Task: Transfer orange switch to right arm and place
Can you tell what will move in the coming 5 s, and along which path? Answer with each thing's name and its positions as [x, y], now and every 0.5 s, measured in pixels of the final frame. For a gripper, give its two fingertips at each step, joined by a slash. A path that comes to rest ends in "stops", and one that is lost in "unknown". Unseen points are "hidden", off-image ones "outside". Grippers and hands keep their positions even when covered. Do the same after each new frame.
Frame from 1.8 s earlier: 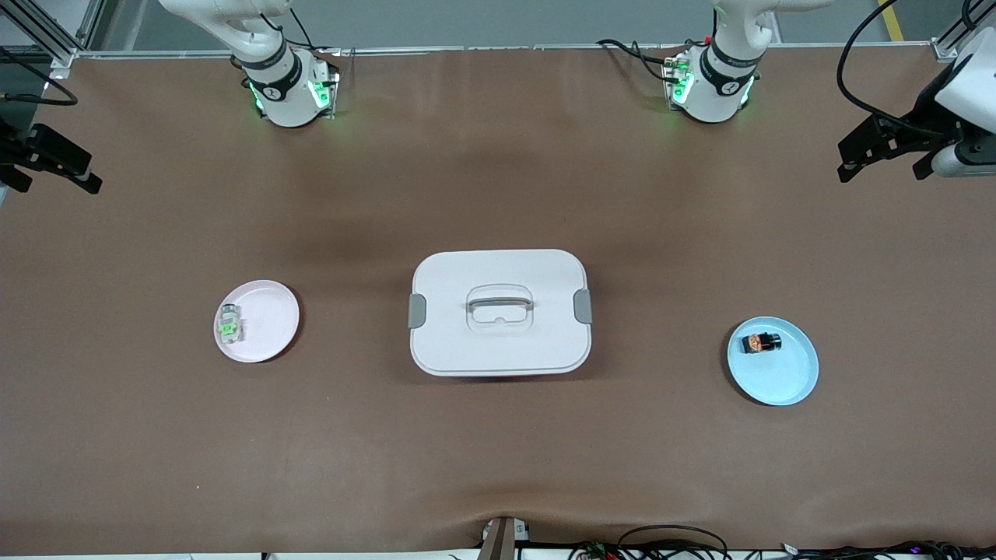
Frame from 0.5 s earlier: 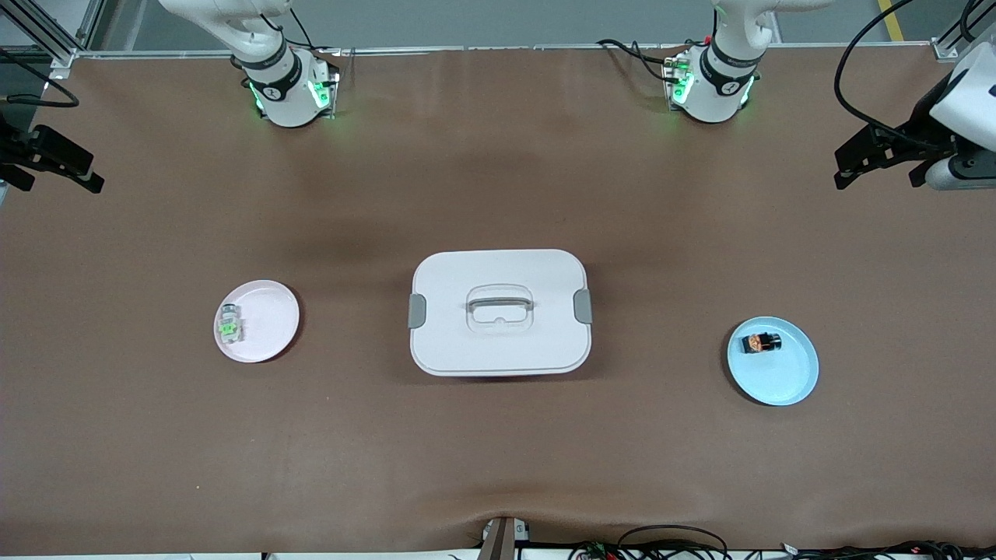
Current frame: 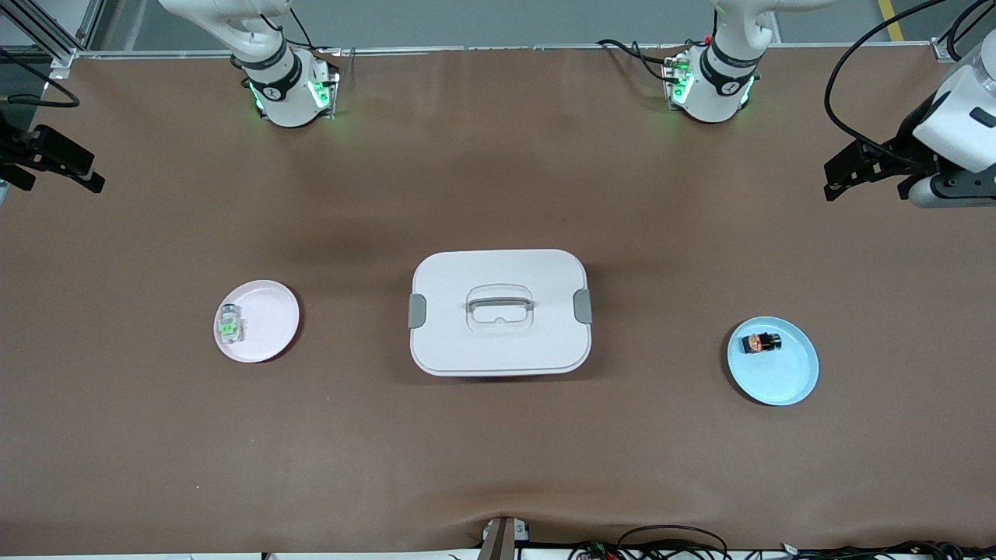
orange and black switch: [761, 342] [761, 342] [761, 342] [761, 342] [761, 342] [761, 342] [761, 342] [765, 342] [774, 339] [788, 321] [740, 287]
robot's left gripper: [830, 195]/[897, 193] [829, 205]/[896, 202] [821, 289]/[880, 287] [777, 331]/[826, 332] [765, 334]/[810, 335] [754, 341]/[796, 341] [746, 343]/[787, 342] [746, 345]/[776, 345] [765, 349]/[798, 348] [783, 331]/[821, 331] [737, 298]/[774, 295]
robot's right gripper: [34, 185]/[99, 186] [35, 185]/[99, 186] [36, 185]/[100, 187] [36, 186]/[100, 187] [37, 186]/[101, 188] [38, 185]/[102, 186] [37, 185]/[101, 186] [39, 184]/[102, 186] [39, 185]/[102, 188] [16, 180]/[79, 185] [48, 170]/[104, 174]

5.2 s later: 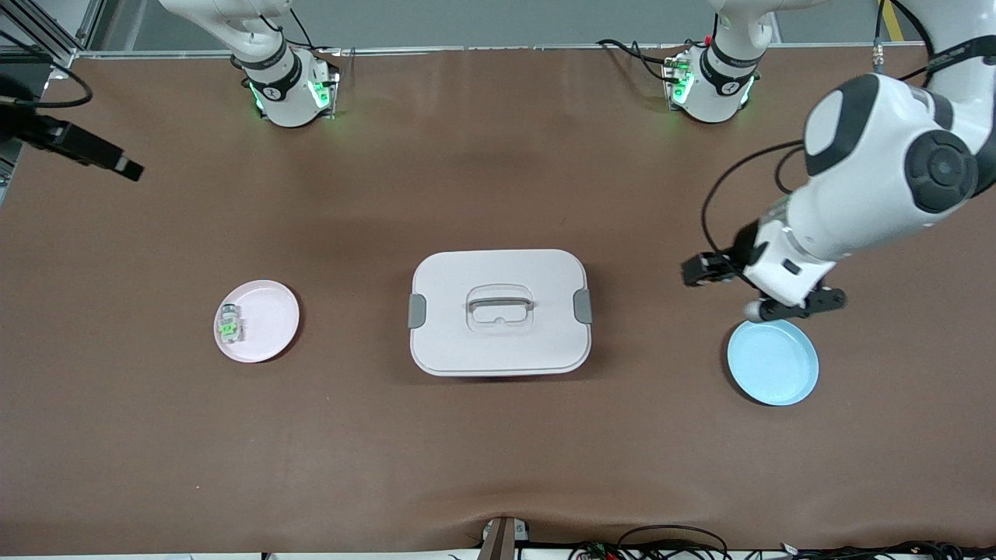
orange and black switch: [699, 269] [592, 224] [531, 196] [496, 193] [487, 193] [484, 192] [474, 190] [466, 187] [463, 187] stops
robot's left gripper: [688, 279]/[724, 273] [580, 234]/[613, 221] [518, 206]/[549, 187] [484, 202]/[514, 182] [474, 205]/[504, 185] [473, 205]/[503, 184] [461, 203]/[491, 183] [453, 196]/[483, 178] stops
robot's right gripper: [93, 160]/[138, 173] [211, 144]/[237, 155] [361, 136]/[382, 134] [422, 140]/[447, 129] [438, 152]/[467, 144] [441, 155]/[472, 148] [447, 165]/[478, 159] [447, 178]/[480, 174] [442, 187]/[475, 183] [449, 199]/[474, 197] [459, 203]/[471, 203]

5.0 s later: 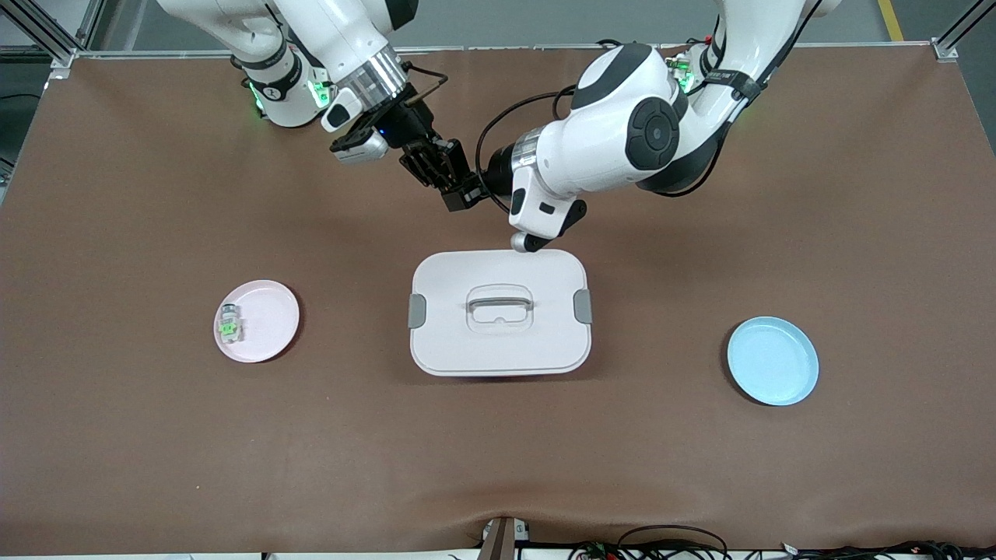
orange and black switch: [458, 187] [458, 187] [462, 188] [448, 194] [376, 223] [302, 252] [257, 280] [257, 306] [260, 314] [265, 319] [266, 320]
robot's left gripper: [446, 197]/[477, 178] [443, 198]/[481, 175] [471, 234]/[511, 209] [589, 321]/[626, 290] [690, 346]/[733, 316] [788, 321]/[841, 297] [834, 256]/[898, 239] [852, 212]/[919, 204] [847, 206]/[913, 201] [839, 205]/[905, 201] [828, 191]/[895, 189]
robot's right gripper: [459, 203]/[471, 203] [460, 203]/[472, 202] [461, 203]/[472, 203] [443, 212]/[458, 209] [374, 225]/[392, 217] [301, 252]/[316, 239] [250, 290]/[258, 275] [253, 317]/[256, 302] [247, 327]/[250, 313] [268, 328]/[271, 314] [271, 330]/[275, 316]

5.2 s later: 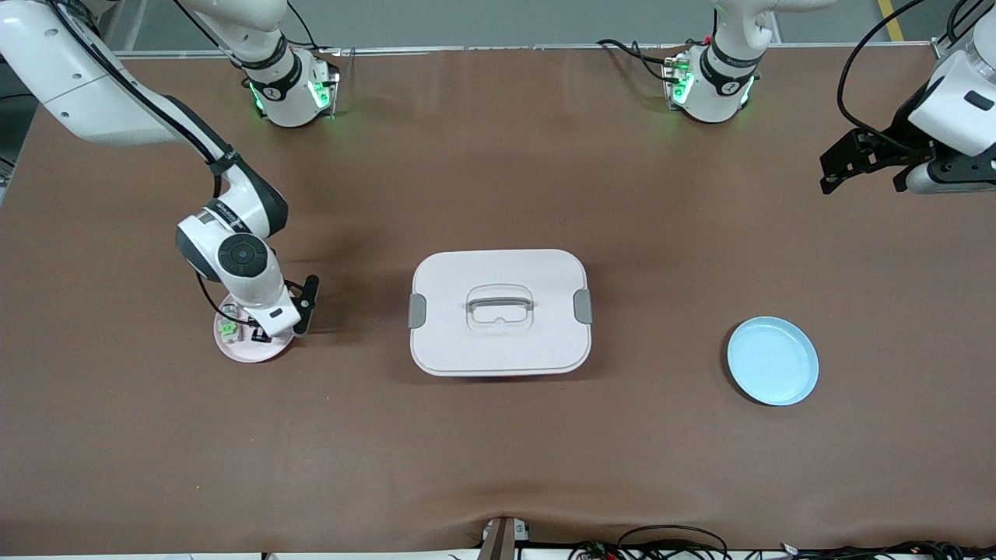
robot's left gripper: [826, 189]/[893, 187] [824, 190]/[891, 190] [811, 177]/[879, 181] [817, 175]/[887, 179] [824, 173]/[894, 176] [820, 172]/[890, 175] [815, 171]/[886, 175] [825, 174]/[896, 176] stops
robot's right gripper: [269, 334]/[275, 312] [259, 346]/[273, 308] [225, 320]/[255, 283] [173, 282]/[221, 255] [90, 241]/[158, 232] [68, 225]/[136, 217] [47, 211]/[107, 211] [60, 203]/[121, 202] [45, 204]/[106, 209] stops

